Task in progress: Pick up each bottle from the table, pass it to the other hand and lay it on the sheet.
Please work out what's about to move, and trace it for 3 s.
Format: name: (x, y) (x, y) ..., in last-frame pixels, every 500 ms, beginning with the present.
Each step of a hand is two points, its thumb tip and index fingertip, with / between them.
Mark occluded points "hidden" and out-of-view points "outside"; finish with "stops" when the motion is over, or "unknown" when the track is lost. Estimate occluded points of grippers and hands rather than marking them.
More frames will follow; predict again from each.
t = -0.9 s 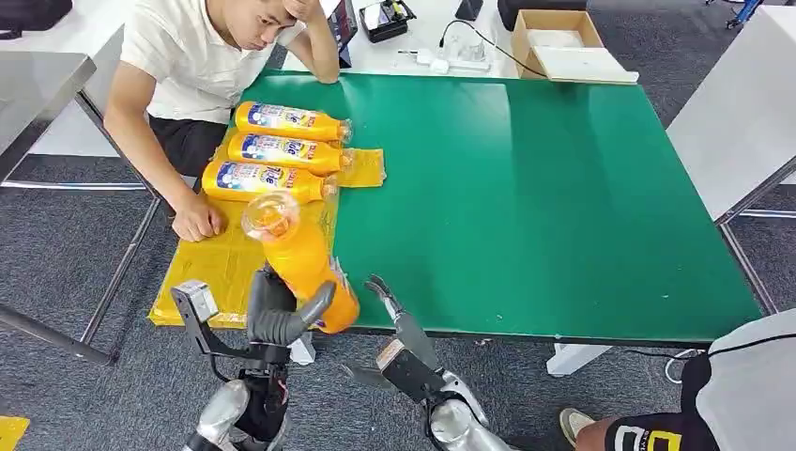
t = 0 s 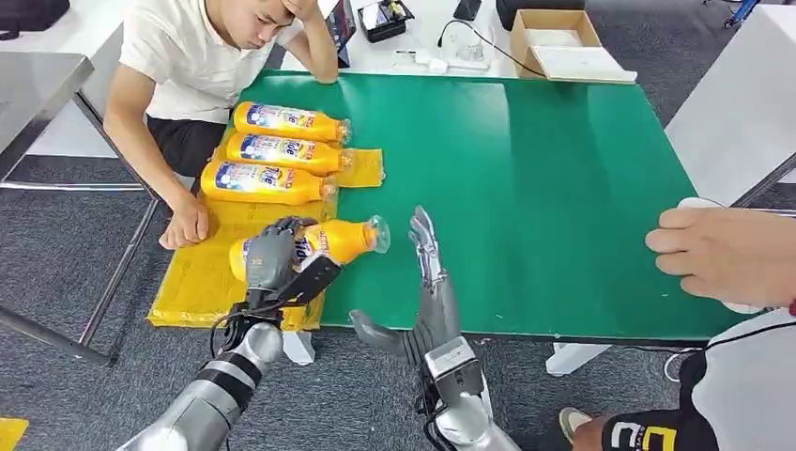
left robot hand: (326, 264)/(312, 222) (335, 269)/(326, 229) (342, 274)/(330, 217) (352, 268)/(333, 212) (341, 265)/(310, 210) (326, 277)/(286, 220) (316, 295)/(274, 233)
right robot hand: (352, 313)/(418, 208) (347, 313)/(412, 206) (346, 315)/(409, 204) (381, 316)/(405, 208) (409, 322)/(403, 216) (432, 335)/(442, 231) (468, 341)/(506, 243)
seated person's left hand (as seen in image): (205, 233)/(194, 242) (209, 233)/(198, 242) (210, 234)/(199, 243) (211, 234)/(200, 243) (203, 228)/(192, 238) (221, 149)/(221, 160) (265, 41)/(276, 54)
seated person's right hand (as seen in image): (296, 12)/(279, 1) (296, 14)/(279, 1) (294, 15)/(274, 1) (287, 14)/(266, 1) (265, 10)/(256, 2) outside outside
standing person's hand: (662, 218)/(647, 239) (687, 222)/(672, 244) (711, 216)/(698, 239) (780, 204)/(767, 223) (794, 224)/(787, 234) outside outside

